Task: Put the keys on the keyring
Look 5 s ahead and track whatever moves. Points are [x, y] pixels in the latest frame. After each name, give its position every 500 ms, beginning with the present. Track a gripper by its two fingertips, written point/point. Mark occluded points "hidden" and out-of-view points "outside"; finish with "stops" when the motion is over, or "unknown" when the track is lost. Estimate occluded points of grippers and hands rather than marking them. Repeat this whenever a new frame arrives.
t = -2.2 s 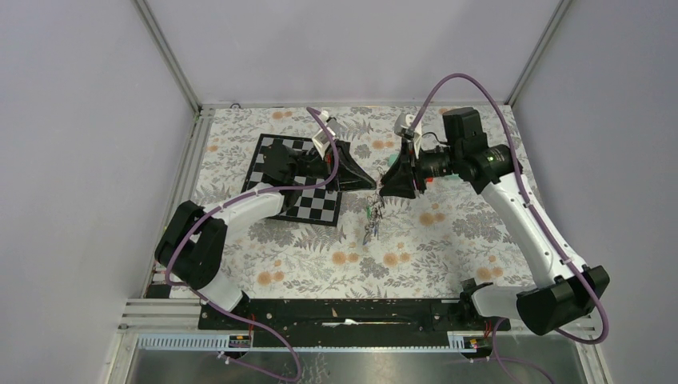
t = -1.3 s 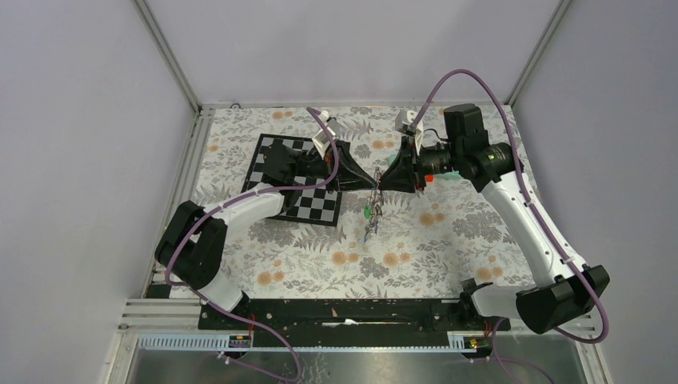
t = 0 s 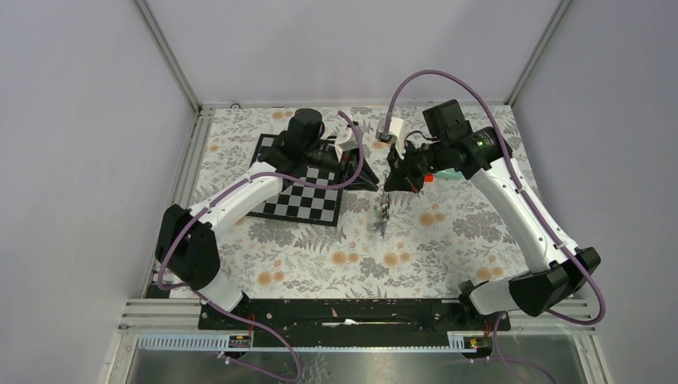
metal keyring with tagged keys: [382, 209] [382, 208] [381, 211] [380, 212] [380, 212] [379, 209] [378, 200] [373, 199] [368, 200] [367, 202] [373, 203]
robot's right gripper: [385, 188]/[385, 188] [385, 186]/[385, 186] [384, 187]/[384, 187] [384, 188]/[384, 188] [384, 188]/[384, 188] [384, 190]/[384, 189] [384, 194]/[387, 182] [381, 192]/[381, 191] [379, 194]/[379, 194] [378, 197]/[378, 197] [380, 202]/[380, 195]

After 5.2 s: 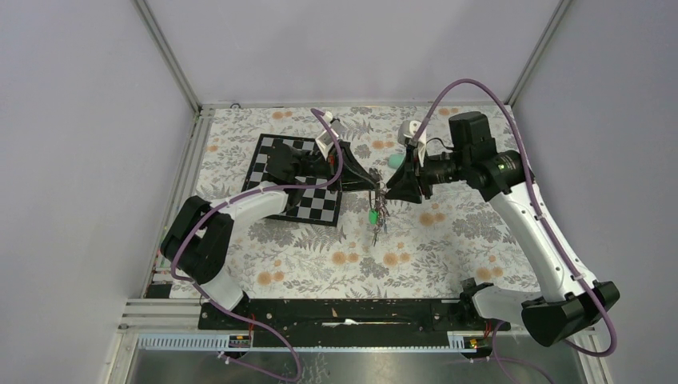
robot's left gripper: [379, 186]/[379, 186] [379, 186]/[379, 186] [379, 186]/[379, 186] [378, 187]/[378, 187] [384, 173]/[382, 179] [386, 179]/[384, 185] [387, 181]/[386, 184] [386, 185]/[386, 185] [383, 189]/[383, 189] stops

